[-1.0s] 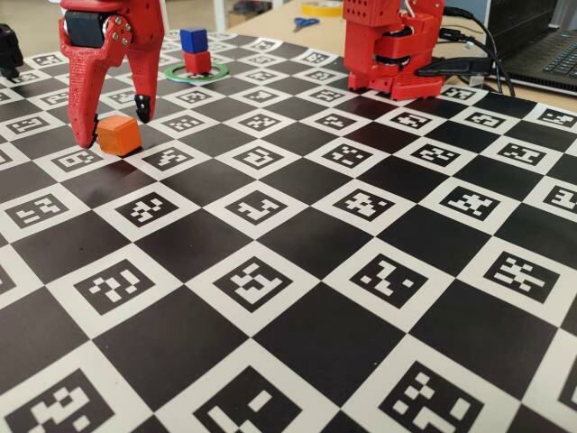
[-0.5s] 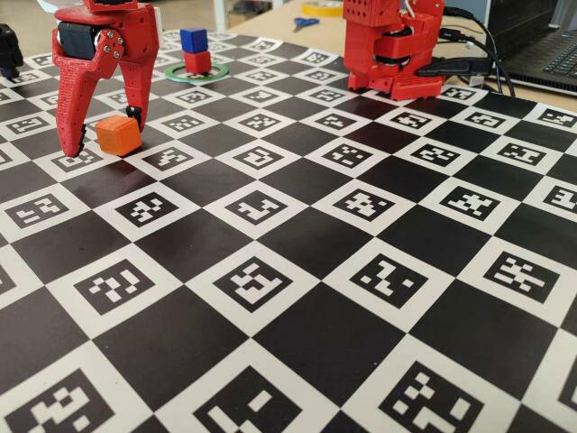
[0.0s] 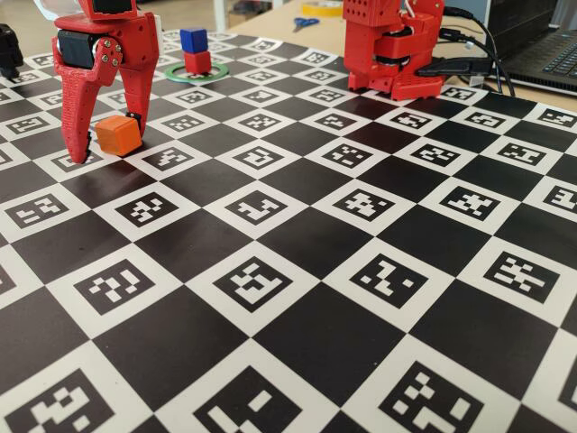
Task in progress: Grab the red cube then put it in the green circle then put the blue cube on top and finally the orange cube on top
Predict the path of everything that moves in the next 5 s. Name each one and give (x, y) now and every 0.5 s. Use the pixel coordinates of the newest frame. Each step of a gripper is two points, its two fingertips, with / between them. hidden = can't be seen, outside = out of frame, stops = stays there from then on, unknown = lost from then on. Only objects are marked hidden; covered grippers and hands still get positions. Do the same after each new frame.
orange cube: (119, 135) (124, 134) (139, 89) (155, 44) hidden hidden hidden hidden hidden (193, 11) (192, 15)
red robot gripper: (80, 162)/(136, 138) (108, 156)/(136, 138) (123, 109)/(152, 94) (138, 63)/(168, 50) outside outside outside outside outside (179, 23)/(204, 17) (179, 27)/(203, 22)

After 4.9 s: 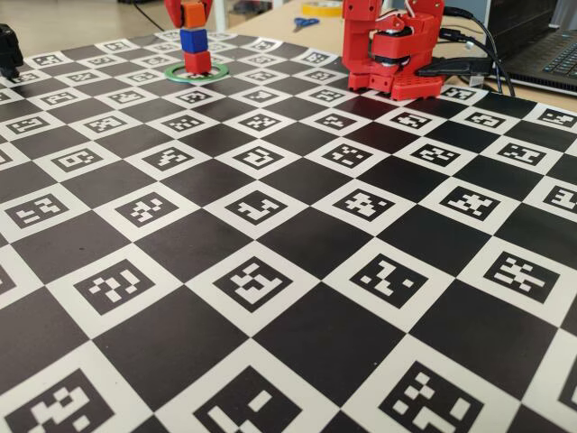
red robot gripper: (179, 26)/(203, 22) (179, 30)/(204, 25) (149, 27)/(207, 27) (149, 5)/(212, 10) outside outside (268, 64)/(266, 62) (284, 83)/(281, 82) (306, 105)/(301, 104) (324, 110)/(318, 110) (328, 110)/(320, 111)

